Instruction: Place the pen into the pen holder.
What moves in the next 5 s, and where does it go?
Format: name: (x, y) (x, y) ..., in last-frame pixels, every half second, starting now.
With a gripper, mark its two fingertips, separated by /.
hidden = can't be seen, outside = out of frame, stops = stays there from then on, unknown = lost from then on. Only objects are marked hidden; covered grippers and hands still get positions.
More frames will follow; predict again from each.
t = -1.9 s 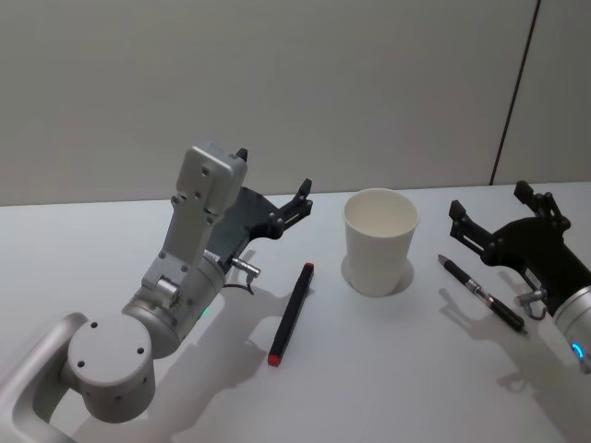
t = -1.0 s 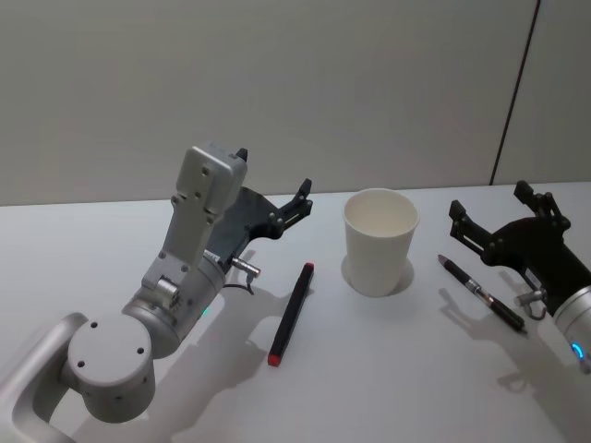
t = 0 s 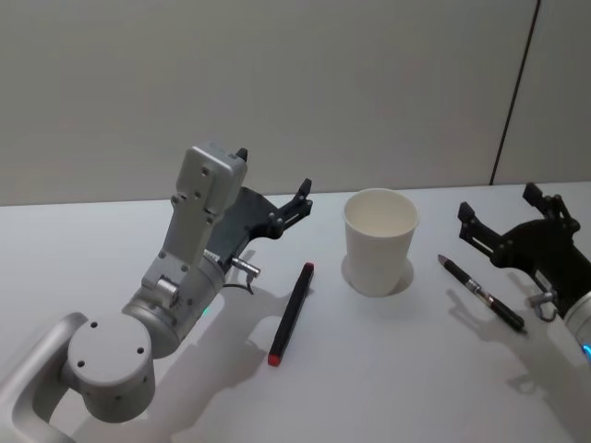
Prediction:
robot's right gripper: (463, 207)/(526, 188) (482, 223)/(546, 204) (486, 240)/(548, 222) (478, 253)/(538, 234) (475, 258)/(534, 240) (470, 264)/(528, 247) (464, 272)/(520, 254) (452, 280)/(506, 262) (447, 286)/(500, 266) (448, 288)/(502, 269) (459, 285)/(491, 273)

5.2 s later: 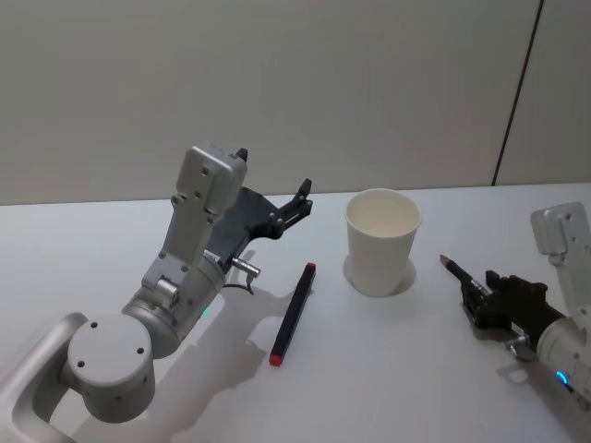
black and silver pen: (483, 293) (481, 282) (480, 270) (484, 228) (492, 166) (500, 104) (486, 85) (452, 91) (416, 105) (391, 126) (379, 142)
robot's right gripper: (465, 283)/(486, 276) (474, 282)/(482, 280) (473, 270)/(480, 268) (468, 228)/(476, 226) (475, 171)/(483, 168) (495, 102)/(503, 99) (486, 78)/(494, 74) (448, 90)/(455, 86) (410, 103)/(417, 99) (384, 123)/(390, 119) (373, 140)/(380, 135)

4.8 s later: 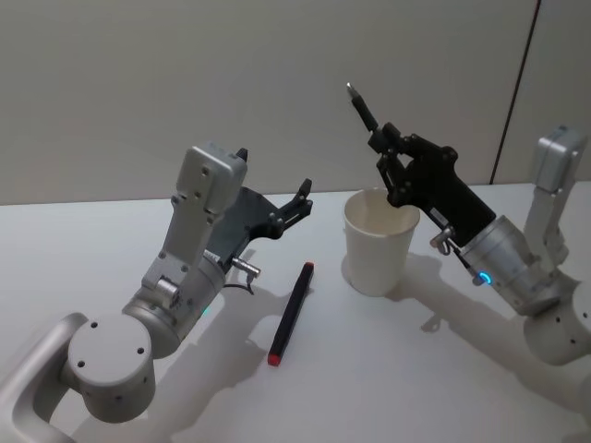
black and silver pen: (381, 137) (376, 150) (363, 228) (365, 231) stops
robot's right gripper: (376, 134)/(382, 130) (370, 146)/(377, 141) (362, 152)/(379, 140) (349, 160)/(389, 133) (368, 153)/(417, 125) (419, 138)/(473, 121) (445, 139)/(501, 127) (448, 175)/(507, 158) (454, 204)/(517, 184) stops

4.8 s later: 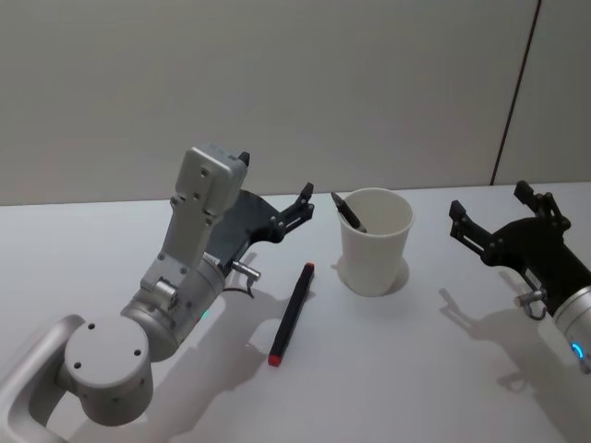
robot's left gripper: (247, 159)/(306, 189) (247, 184)/(307, 214) (247, 222)/(307, 251) (256, 260)/(315, 288) (268, 288)/(326, 315) (272, 305)/(330, 333) (266, 315)/(324, 341) (263, 316)/(320, 340) (259, 318)/(316, 340) (258, 319)/(313, 341) (263, 321)/(307, 339)

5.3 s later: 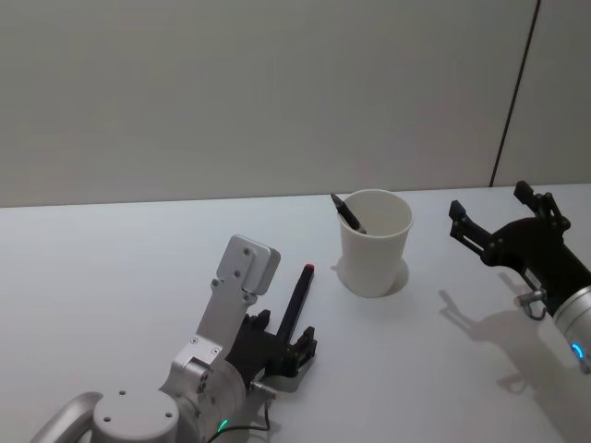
black marker with red ends: (291, 315) (300, 317) (305, 317) (291, 296) (275, 252) (258, 208) (264, 174) (300, 165) (323, 169) (335, 170) (339, 170)
robot's left gripper: (267, 322)/(307, 339) (285, 330)/(301, 337) (289, 330)/(300, 335) (277, 309)/(288, 314) (236, 265)/(248, 269) (219, 229)/(232, 233) (246, 200)/(259, 205) (282, 191)/(295, 197) (303, 192)/(315, 200) (312, 193)/(324, 200) (315, 193)/(327, 201)

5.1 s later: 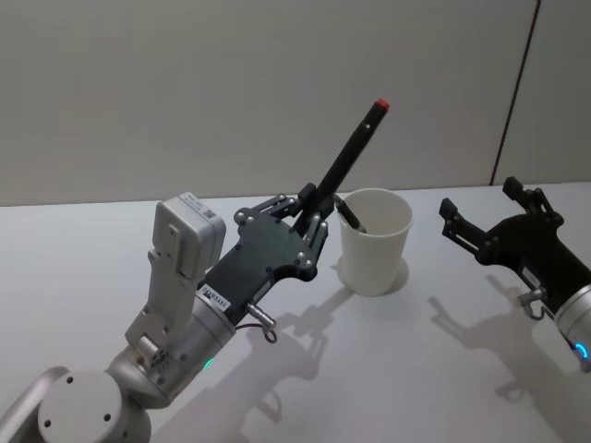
robot's right gripper: (445, 203)/(506, 181) (430, 192)/(486, 172) (419, 168)/(467, 160) (398, 142)/(442, 145) (376, 126)/(417, 139) (352, 119)/(392, 135) (337, 125)/(378, 144) (323, 131)/(363, 150) (319, 132)/(356, 150) (327, 137)/(347, 146) (333, 140)/(342, 145)

